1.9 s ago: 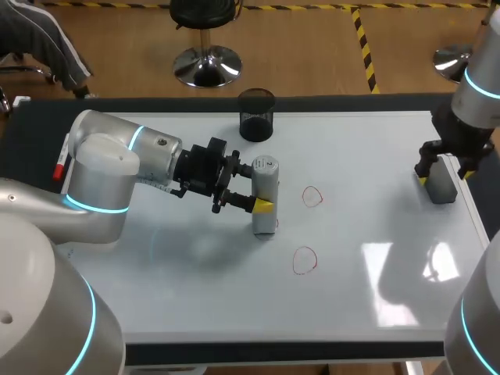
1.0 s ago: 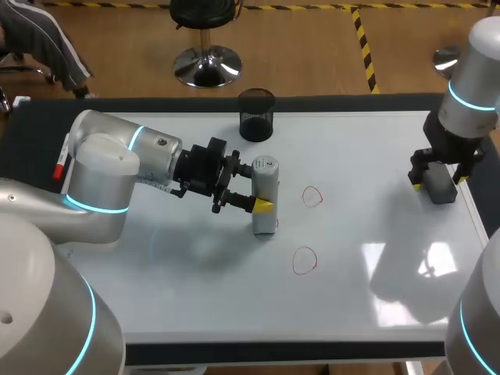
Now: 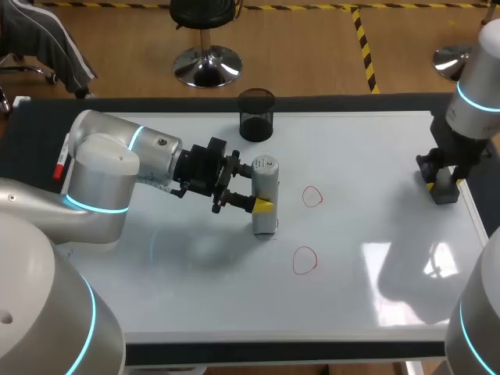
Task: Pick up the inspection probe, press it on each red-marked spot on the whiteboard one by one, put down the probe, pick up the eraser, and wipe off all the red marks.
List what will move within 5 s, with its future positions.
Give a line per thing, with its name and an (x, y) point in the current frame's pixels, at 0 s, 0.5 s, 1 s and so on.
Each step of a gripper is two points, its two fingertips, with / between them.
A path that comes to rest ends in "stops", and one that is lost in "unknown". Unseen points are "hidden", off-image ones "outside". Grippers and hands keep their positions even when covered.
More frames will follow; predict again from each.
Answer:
gray cylindrical inspection probe: (265, 195) (266, 191) (267, 187) (269, 184) (265, 179) (250, 174) (220, 171) (197, 173) (174, 175) (152, 175) (138, 175)
robot's left gripper: (279, 185)/(274, 204) (279, 185)/(274, 204) (280, 185)/(276, 204) (284, 173)/(279, 192) (280, 168)/(275, 188) (265, 163)/(260, 184) (236, 160)/(230, 180) (208, 160)/(203, 181) (186, 164)/(180, 185) (165, 162)/(160, 183) (152, 162)/(147, 183)

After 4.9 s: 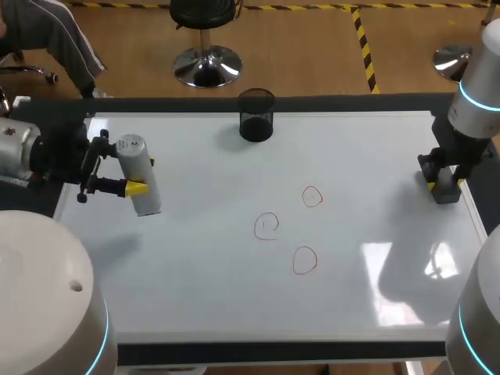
dark gray whiteboard eraser: (443, 180) (443, 180) (443, 180) (443, 180) (446, 185) (424, 199) (400, 212) (372, 217) (347, 218) (325, 219) (318, 221)
robot's right gripper: (430, 187)/(449, 185) (430, 187)/(449, 185) (430, 187)/(449, 185) (430, 187)/(449, 185) (432, 191)/(452, 190) (416, 204)/(438, 203) (390, 213)/(413, 213) (358, 223)/(381, 223) (334, 222)/(356, 222) (309, 225)/(332, 224) (299, 229)/(322, 227)

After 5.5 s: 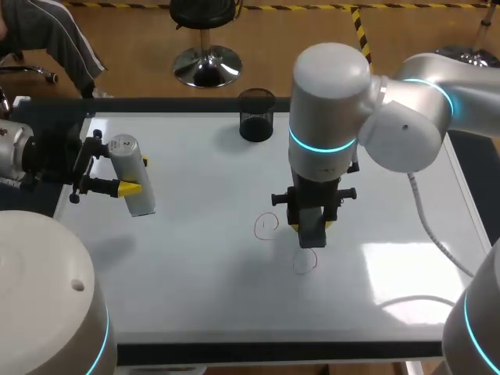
dark gray whiteboard eraser: (311, 223) (309, 222) (290, 220) (270, 220) (256, 221) (247, 224) (241, 228) (242, 229) (255, 228) (266, 226) (273, 225)
robot's right gripper: (299, 229)/(321, 227) (297, 228)/(319, 226) (283, 227)/(305, 226) (258, 225)/(281, 224) (243, 226)/(265, 225) (234, 229)/(256, 228) (228, 232)/(250, 231) (229, 234)/(250, 232) (240, 235)/(262, 234) (258, 232)/(279, 232) (267, 232)/(288, 232)

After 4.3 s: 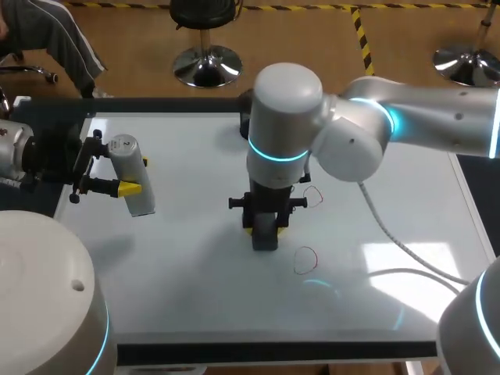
dark gray whiteboard eraser: (264, 227) (271, 225) (276, 224) (255, 223) (236, 221) (242, 222) (260, 224) (274, 223) (277, 220) (276, 220) (281, 217)
robot's right gripper: (253, 233)/(274, 233) (265, 233)/(286, 232) (265, 230)/(287, 229) (242, 225)/(263, 223) (225, 227)/(246, 224) (231, 229)/(252, 226) (251, 231)/(272, 229) (266, 232)/(287, 230) (266, 225)/(288, 223) stops

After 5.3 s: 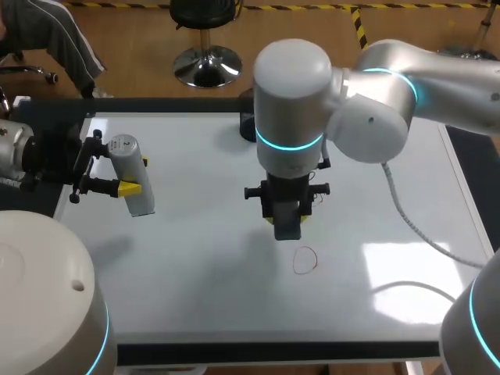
gray cylindrical inspection probe: (132, 175) (132, 175) (132, 175) (132, 175) (132, 175) (132, 175) (132, 175) (138, 180) (154, 188) (177, 196) (201, 204)
dark gray whiteboard eraser: (286, 215) (319, 207) (355, 203) (385, 204) (395, 206) (406, 208) (412, 209) stops
robot's left gripper: (146, 162)/(141, 184) (146, 162)/(141, 184) (146, 162)/(141, 184) (146, 162)/(141, 184) (146, 162)/(141, 184) (146, 162)/(141, 184) (146, 162)/(141, 184) (148, 166)/(143, 188) (168, 175)/(163, 197) (189, 181)/(184, 204) (214, 190)/(210, 212)
robot's right gripper: (275, 222)/(298, 221) (298, 218)/(321, 218) (340, 209)/(364, 211) (379, 208)/(403, 212) (391, 214)/(415, 216) (395, 215)/(419, 217) stops

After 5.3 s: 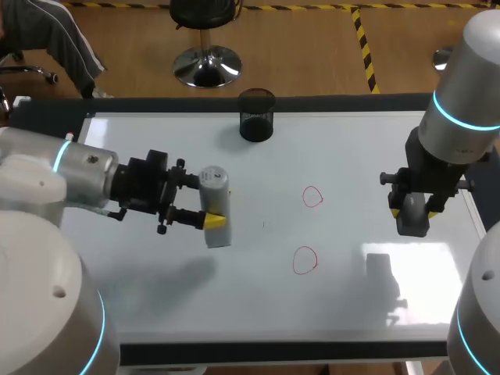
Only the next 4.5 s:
gray cylindrical inspection probe: (216, 207) (238, 212) (257, 217) (278, 220) (294, 220) (303, 222) (308, 224) (310, 225) stops
robot's left gripper: (229, 194)/(225, 216) (252, 199)/(248, 222) (273, 206)/(268, 230) (294, 208)/(289, 232) (309, 210)/(304, 232) (319, 211)/(313, 233) (323, 213)/(318, 235) (325, 215)/(320, 236) stops

